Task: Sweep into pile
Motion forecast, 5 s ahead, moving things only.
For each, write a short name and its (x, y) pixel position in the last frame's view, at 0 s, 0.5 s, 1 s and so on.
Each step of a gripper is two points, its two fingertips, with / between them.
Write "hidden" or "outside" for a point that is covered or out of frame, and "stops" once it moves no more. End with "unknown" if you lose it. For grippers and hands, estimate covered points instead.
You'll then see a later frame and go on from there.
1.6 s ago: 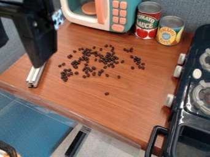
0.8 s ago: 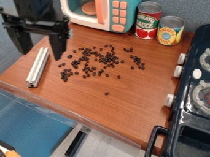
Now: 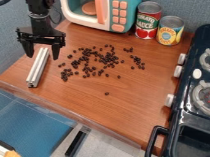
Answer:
silver aluminum bar: (38, 67) (38, 67) (37, 66) (35, 66) (32, 65) (69, 37) (118, 35) (140, 46) (145, 51) (149, 57) (143, 59)
black robot gripper: (31, 58)/(55, 60) (25, 61)/(49, 63) (22, 64)/(45, 65) (24, 64)/(42, 65) (26, 65)/(40, 66) (62, 39)/(76, 39) (109, 38)/(122, 36) (131, 47)/(143, 45) (136, 52)/(148, 50) (141, 57)/(152, 55) (134, 59)/(146, 58)

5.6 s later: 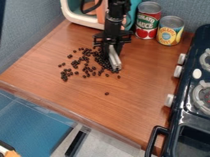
silver aluminum bar: (115, 57) (97, 57) (79, 56) (69, 54) (88, 33) (113, 51) (129, 73) (136, 85) (130, 84) (112, 83) (92, 81)
dark coffee beans: (92, 63) (83, 64) (73, 66) (65, 66) (64, 66) (64, 66) (64, 66) (64, 66) (64, 66) (63, 66) (61, 66)
black robot gripper: (106, 58)/(117, 57) (89, 58)/(100, 57) (71, 58)/(82, 56) (61, 56)/(73, 53) (79, 37)/(90, 32) (104, 54)/(117, 51) (119, 73)/(133, 71) (128, 84)/(141, 83) (123, 84)/(136, 82) (105, 82)/(118, 81) (85, 80)/(98, 79)

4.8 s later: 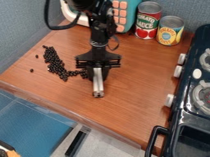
silver aluminum bar: (98, 82) (83, 79) (67, 75) (68, 74) (81, 75) (90, 77) (84, 84) (75, 81) (63, 72) (60, 64) (95, 60)
dark coffee beans: (63, 66) (58, 66) (51, 66) (48, 66) (47, 66) (47, 66) (47, 66) (46, 66) (44, 66) stops
black robot gripper: (91, 81)/(104, 81) (76, 78)/(88, 77) (60, 74)/(73, 74) (62, 73)/(75, 73) (75, 73)/(89, 74) (84, 75)/(98, 77) (81, 81)/(94, 84) (72, 78)/(84, 82) (60, 69)/(71, 72) (56, 61)/(68, 64) (90, 59)/(103, 61)

